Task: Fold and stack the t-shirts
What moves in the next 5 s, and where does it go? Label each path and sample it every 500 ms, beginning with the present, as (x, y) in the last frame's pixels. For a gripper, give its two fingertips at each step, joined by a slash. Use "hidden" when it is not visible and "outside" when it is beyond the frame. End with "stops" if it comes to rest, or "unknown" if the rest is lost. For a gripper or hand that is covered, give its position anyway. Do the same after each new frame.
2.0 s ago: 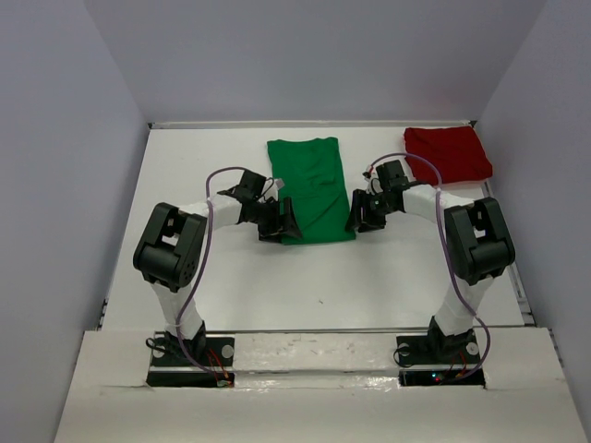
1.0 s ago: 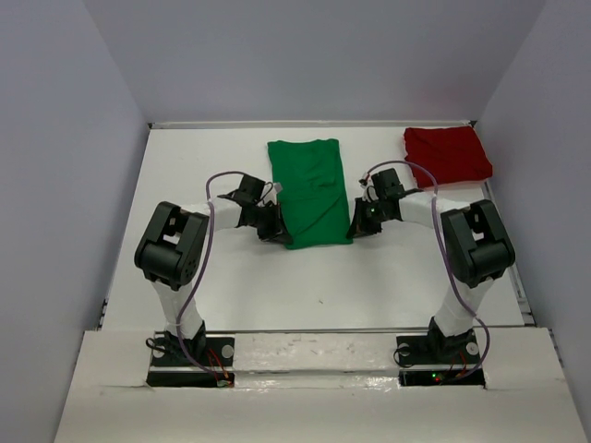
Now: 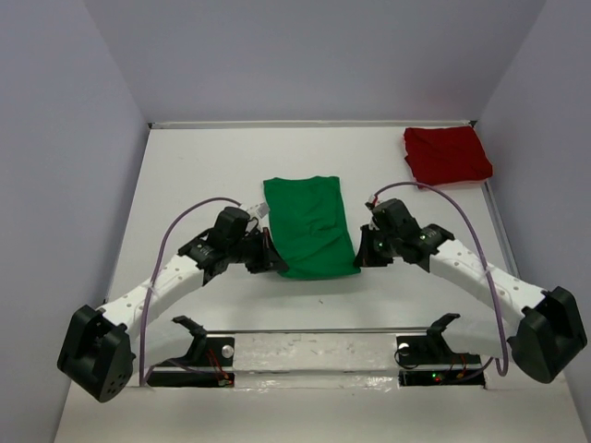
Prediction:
green t-shirt: (309, 228) (315, 237) (310, 214) (312, 201) (315, 198) (314, 195) (314, 192) (312, 192) (311, 193) stops
robot's left gripper: (287, 267)/(287, 267) (285, 274)/(285, 274) (291, 185)/(291, 185) (290, 198)/(290, 198) (290, 197)/(290, 197) (289, 188)/(289, 188) (285, 186)/(285, 186) (282, 193)/(282, 193) (283, 197)/(283, 197) (272, 184)/(281, 181) (283, 175)/(293, 173)
robot's right gripper: (354, 264)/(354, 264) (358, 274)/(358, 274) (335, 192)/(335, 192) (342, 184)/(342, 184) (343, 179)/(343, 179) (343, 175)/(343, 175) (338, 161)/(339, 161) (327, 164)/(345, 157) (334, 155)/(355, 149) (335, 174)/(335, 174) (329, 191)/(329, 191)

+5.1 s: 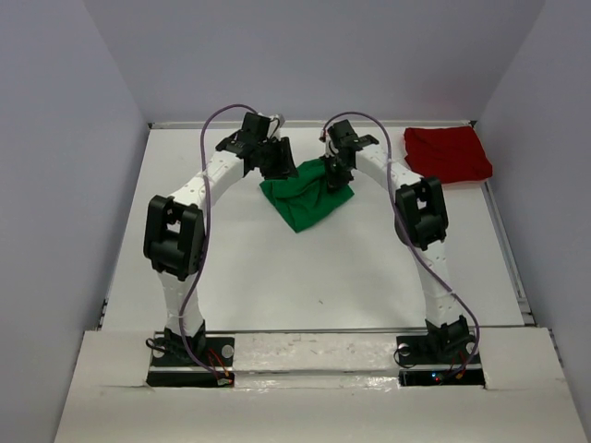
green t-shirt: (307, 193) (310, 202) (312, 212) stops
robot's left gripper: (287, 176)/(297, 174) (285, 177)/(295, 175) (279, 187)/(289, 186) (278, 190)/(288, 189) (262, 192)/(273, 190) (268, 192)/(278, 189) (275, 189)/(285, 187) (280, 199)/(290, 196) (283, 197)/(289, 196) (288, 196)/(288, 196) (287, 190)/(287, 190)
robot's right gripper: (328, 191)/(328, 191) (330, 215)/(330, 215) (329, 218)/(329, 218) (329, 202)/(339, 200) (345, 203)/(361, 202) (336, 210)/(352, 208) (334, 208)/(349, 207) (335, 205)/(350, 203) (340, 204)/(346, 203) (343, 204)/(343, 204) (347, 200)/(347, 200)

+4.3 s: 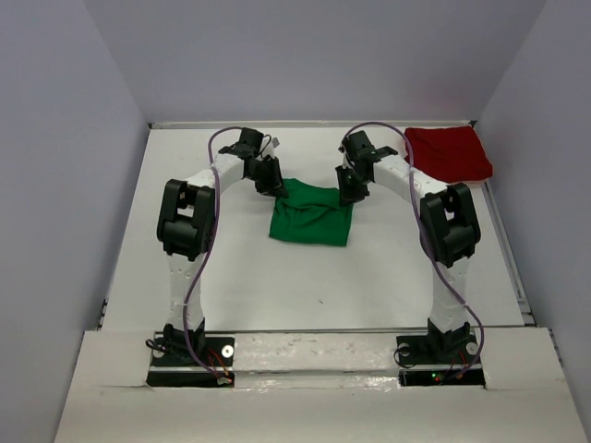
green t-shirt: (312, 214) (313, 212) (315, 211) (314, 214) (307, 232) (302, 255) (300, 268) (300, 269) (300, 269) (300, 265) (301, 244)
robot's left gripper: (287, 196)/(288, 196) (288, 199)/(288, 199) (286, 177)/(286, 177) (291, 228)/(291, 228) (281, 262)/(281, 262) (276, 276)/(280, 275) (255, 280)/(277, 271) (294, 236)/(294, 236) (283, 222)/(283, 222) (291, 219)/(291, 219) (294, 194)/(294, 194)
robot's right gripper: (341, 205)/(344, 204) (344, 204)/(344, 204) (353, 182)/(353, 182) (361, 221)/(361, 221) (355, 258)/(355, 258) (345, 274)/(357, 272) (350, 271)/(351, 271) (326, 228)/(326, 228) (318, 228)/(318, 228) (322, 225)/(322, 225) (319, 201)/(319, 201)

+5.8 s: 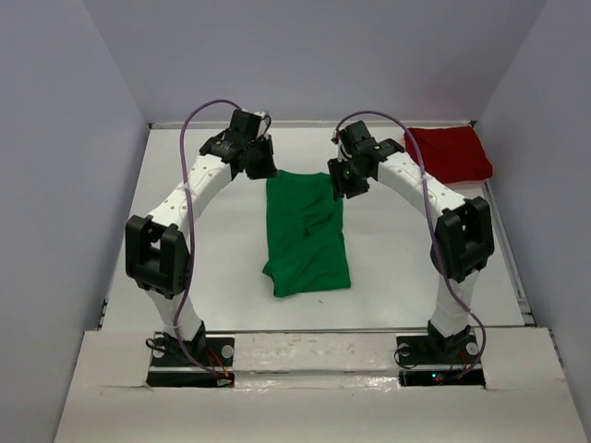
robot's left gripper: (277, 175)/(277, 175) (279, 229)/(279, 229) (270, 228)/(270, 228) (265, 233)/(265, 233) (263, 246)/(263, 246) (261, 255)/(266, 254) (264, 275)/(275, 269) (259, 259)/(270, 253) (256, 262)/(267, 256) (259, 263)/(270, 257) (272, 264)/(281, 259)
robot's right gripper: (334, 200)/(345, 198) (339, 236)/(349, 234) (329, 221)/(338, 219) (325, 228)/(333, 226) (327, 229)/(327, 229) (330, 220)/(330, 220) stops

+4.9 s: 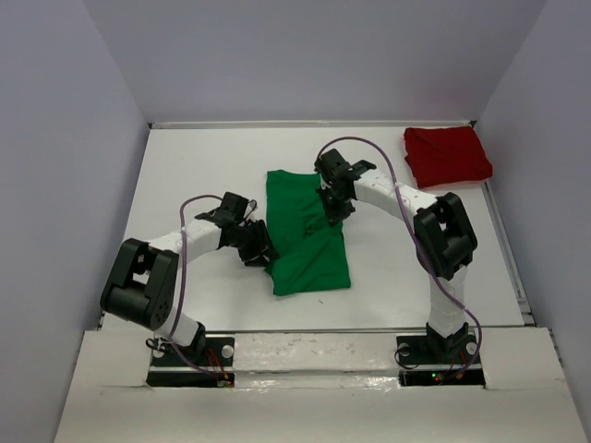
green t-shirt: (306, 234) (306, 233) (305, 231) (301, 225) stops
robot's left gripper: (270, 264)/(280, 258) (280, 266)/(280, 266) (273, 231)/(273, 231) (277, 224)/(277, 224) (277, 234)/(277, 234) (264, 220)/(265, 220) (238, 209)/(262, 206) (239, 246)/(266, 240) (249, 260)/(271, 249) (251, 263)/(272, 251) (263, 261)/(263, 261)
robot's right gripper: (332, 223)/(332, 223) (332, 223)/(332, 223) (337, 226)/(337, 226) (336, 223)/(336, 223) (333, 226)/(333, 226) (330, 223)/(341, 219) (337, 217)/(349, 213) (329, 269)/(343, 265) (318, 266)/(330, 264) (317, 263)/(329, 261) (321, 268)/(335, 268)

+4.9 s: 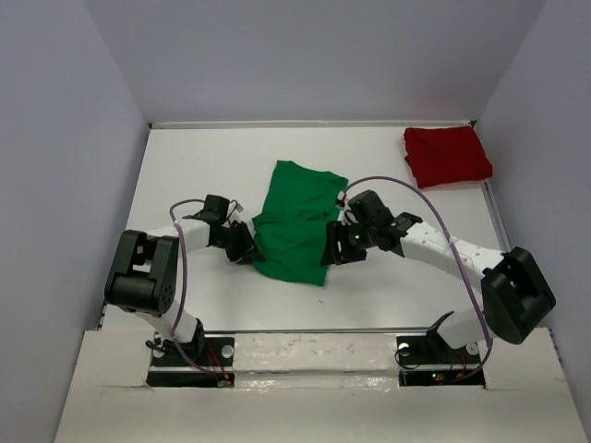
green t-shirt: (299, 223) (301, 225) (299, 230) (298, 235) (298, 249) (299, 254) (301, 254) (304, 248) (304, 241) (302, 232) (301, 229)
robot's left gripper: (262, 261)/(264, 260) (270, 264)/(270, 264) (272, 265)/(272, 265) (282, 278)/(282, 278) (279, 291)/(279, 291) (276, 293)/(276, 293) (280, 299)/(280, 299) (284, 289)/(284, 289) (278, 237)/(278, 237) (284, 223)/(284, 223) (283, 221)/(283, 221)
robot's right gripper: (320, 265)/(333, 264) (320, 280)/(334, 281) (323, 282)/(323, 282) (330, 282)/(330, 282) (337, 296)/(337, 296) (339, 296)/(339, 296) (341, 309)/(341, 309) (340, 300)/(340, 300) (342, 236)/(342, 236) (338, 212)/(338, 212) (324, 189)/(340, 185)

